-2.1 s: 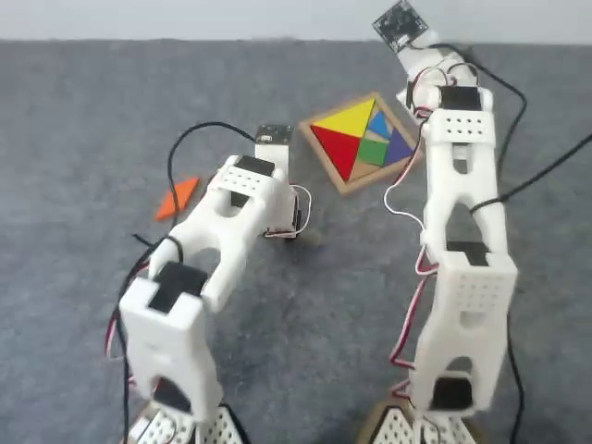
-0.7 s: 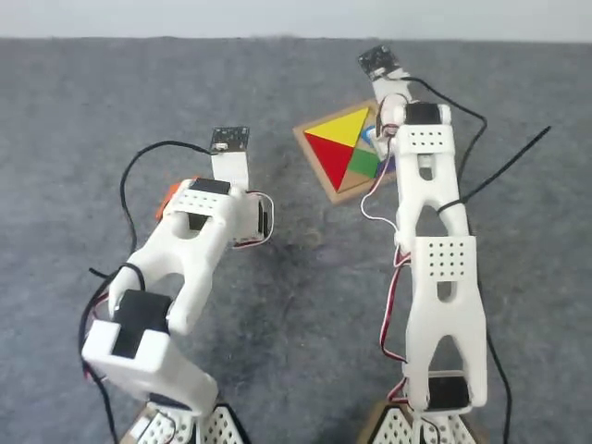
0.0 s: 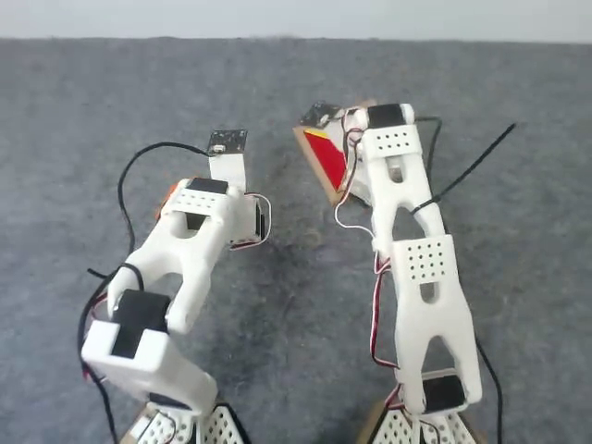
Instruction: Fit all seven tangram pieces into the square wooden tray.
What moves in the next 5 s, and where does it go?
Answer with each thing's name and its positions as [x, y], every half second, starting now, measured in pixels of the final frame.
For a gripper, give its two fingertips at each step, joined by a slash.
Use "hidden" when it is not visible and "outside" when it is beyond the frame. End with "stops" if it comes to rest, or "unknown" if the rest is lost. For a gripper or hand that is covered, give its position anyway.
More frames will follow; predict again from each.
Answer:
square wooden tray: [354, 151] [354, 150] [354, 149] [353, 150] [353, 154] [348, 162] [322, 186] [290, 212] [281, 217] stops
large red triangle: [332, 156] [331, 156] [331, 155] [330, 155] [329, 159] [322, 165] [294, 185] [263, 211] [255, 216] stops
large yellow triangle: [342, 129] [342, 128] [341, 127] [340, 128] [338, 132] [332, 139] [307, 160] [277, 186] [270, 191] stops
purple triangle: hidden hidden hidden hidden hidden hidden [374, 184] hidden [310, 241] stops
small brown triangle: [352, 180] [352, 179] [352, 178] [351, 179] [349, 183] [341, 191] [310, 214] [275, 241] [265, 247] stops
green square: hidden hidden hidden [362, 165] [362, 188] [357, 206] [342, 227] [325, 257] [312, 271] stops
left gripper: [234, 239]/[251, 240] [234, 239]/[251, 240] [234, 239]/[251, 240] [234, 239]/[251, 240] [234, 239]/[251, 240] [232, 237]/[249, 237] [200, 230]/[216, 227] [154, 226]/[170, 220] [151, 231]/[166, 225] stops
right gripper: [373, 193]/[378, 188] [371, 182]/[378, 178] [370, 171]/[377, 167] [368, 165]/[376, 162] [365, 179]/[372, 175] [357, 190]/[362, 184] [327, 206]/[331, 200] [298, 216]/[301, 210] [298, 202]/[301, 195] [302, 212]/[305, 206] [302, 214]/[305, 208]

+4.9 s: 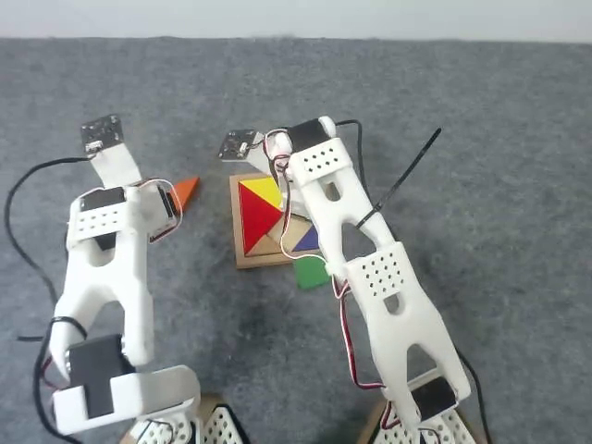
square wooden tray: [281, 217] [286, 223] [293, 222] [294, 222] [294, 222] [294, 222] [295, 222] [295, 222] [295, 222] [296, 226] [298, 229]
large red triangle: [255, 216] [260, 223] [267, 222] [268, 222] [268, 222] [269, 222] [269, 222] [269, 222] [269, 222] [271, 230] [274, 240]
large yellow triangle: [270, 191] [275, 197] [282, 195] [284, 195] [284, 195] [284, 195] [285, 195] [285, 195] [285, 195] [284, 200] [284, 206]
purple triangle: [310, 241] [316, 246] [323, 245] [324, 245] [324, 245] [325, 245] [327, 244] [327, 244] [327, 244] [330, 241] [335, 236]
small brown triangle: [265, 247] [270, 253] [276, 253] [278, 253] [278, 253] [278, 253] [279, 253] [279, 253] [279, 253] [286, 258] [297, 265]
green square: [312, 271] [312, 273] [313, 273] [314, 273] [314, 273] [314, 273] [314, 273] [314, 273] [314, 273] [316, 280] [319, 289]
small blue triangle: hidden [314, 225] [320, 227] [321, 228] [321, 228] [322, 226] [325, 218] [327, 216] [329, 215] hidden [341, 196]
right gripper: [302, 214]/[305, 207] [302, 216]/[304, 209] [310, 210]/[313, 204] [306, 214]/[312, 209] [300, 220]/[309, 217] [305, 226]/[314, 225] [314, 221]/[323, 220] [311, 220]/[320, 218] [308, 220]/[318, 217] [317, 214]/[325, 210] [330, 199]/[338, 193]

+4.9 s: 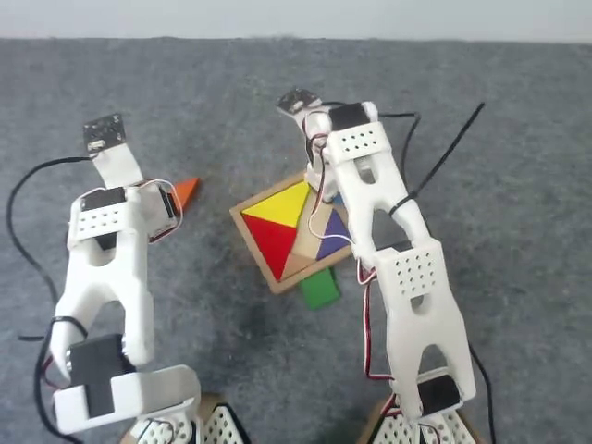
green square: [319, 289] [318, 290] [318, 290] [318, 290] [318, 290] [317, 292] [316, 296] [315, 300] hidden hidden hidden
small blue triangle: [340, 198] [344, 187] [352, 187] [352, 187] [352, 187] [352, 187] [352, 187] [352, 187] hidden hidden hidden
right gripper: [329, 201]/[338, 195] [332, 191]/[340, 185] [348, 183]/[356, 178] [382, 172]/[390, 167] [328, 274]/[344, 264] [309, 303]/[329, 289] [304, 307]/[327, 290] [299, 311]/[325, 290] [304, 287]/[323, 263] [312, 256]/[321, 229] [310, 253]/[318, 227]

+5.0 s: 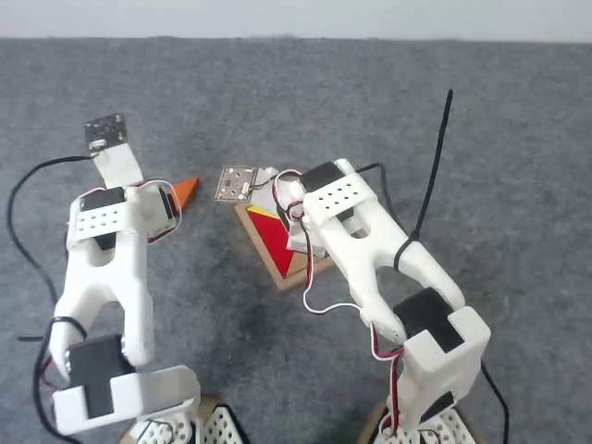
orange parallelogram: [178, 198] [178, 198] [178, 198] [178, 198] [176, 197] [179, 195] [181, 196] [178, 213] [209, 220] [274, 207] [313, 196]
left gripper: [152, 231]/[167, 226] [152, 231]/[167, 226] [147, 217]/[174, 212] [142, 203]/[180, 198] [148, 188]/[184, 206] [159, 188]/[196, 198] [165, 197]/[195, 201] [168, 212]/[187, 214] [203, 216]/[215, 216] [268, 202]/[280, 201] [308, 192]/[320, 190]
right gripper: [310, 253]/[318, 227] [311, 243]/[323, 217] [328, 243]/[344, 222] [345, 243]/[366, 227] [365, 276]/[387, 262] [363, 277]/[384, 263] [363, 277]/[384, 264] [365, 275]/[386, 262] [385, 267]/[407, 258] [416, 255]/[439, 254] [426, 253]/[448, 254]

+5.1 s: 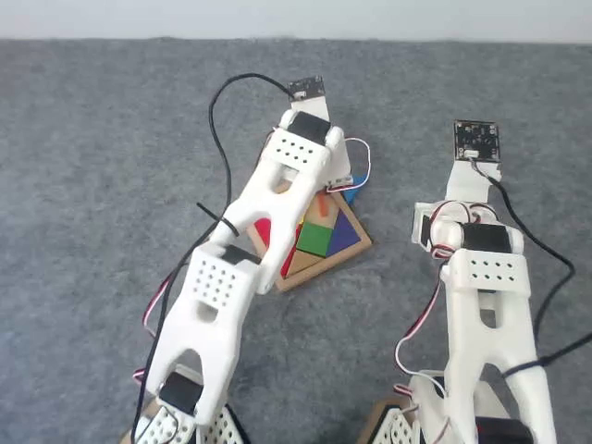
square wooden tray: [303, 227] [303, 227] [303, 227] [303, 227] [303, 227] [303, 227] [303, 227] [303, 227] [302, 229] [298, 234] [296, 237]
large red triangle: [278, 238] [278, 238] [278, 238] [278, 238] [278, 238] [278, 238] [278, 238] [278, 238] [277, 240] [275, 247] [274, 251]
large yellow triangle: [289, 203] [289, 203] [289, 203] [289, 203] [289, 203] [289, 203] [289, 203] [289, 203] [287, 206] [281, 212] [278, 215]
orange parallelogram: [321, 194] [328, 187] [334, 183] [333, 181] [333, 181] [333, 181] [333, 182] [335, 184] [337, 190] [337, 199] [334, 202]
left gripper: [315, 190]/[327, 188] [320, 185]/[339, 182] [320, 184]/[350, 179] [254, 150]/[279, 144] [168, 228]/[192, 217] [170, 241]/[194, 229] stops
right gripper: [428, 253]/[450, 254] [428, 253]/[450, 254] [428, 253]/[450, 254] [413, 249]/[433, 246] [367, 207]/[379, 201] [352, 171]/[360, 166] [339, 172]/[348, 166] [338, 177]/[347, 171] [335, 182]/[344, 177] [332, 190]/[340, 184] [325, 192]/[333, 187]

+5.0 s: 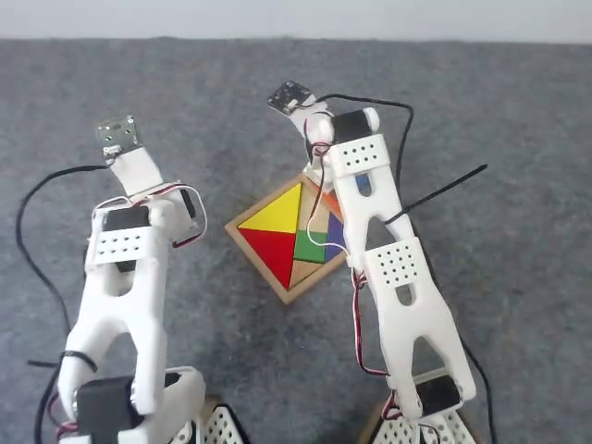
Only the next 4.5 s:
small blue triangle: [360, 186] [354, 186] [352, 186] [352, 186] [349, 187] [345, 187] hidden hidden [350, 180] hidden
orange parallelogram: [334, 202] [331, 201] [334, 200] [334, 200] [334, 200] [333, 200] [330, 201] [317, 208] [308, 211] hidden
right gripper: [325, 192]/[333, 187] [317, 193]/[326, 188] [339, 169]/[348, 164] [360, 183]/[369, 177] [353, 188]/[362, 182] [349, 190]/[357, 185] [345, 198]/[352, 191] [331, 206]/[338, 199] [314, 200]/[321, 193] [294, 208]/[301, 201]

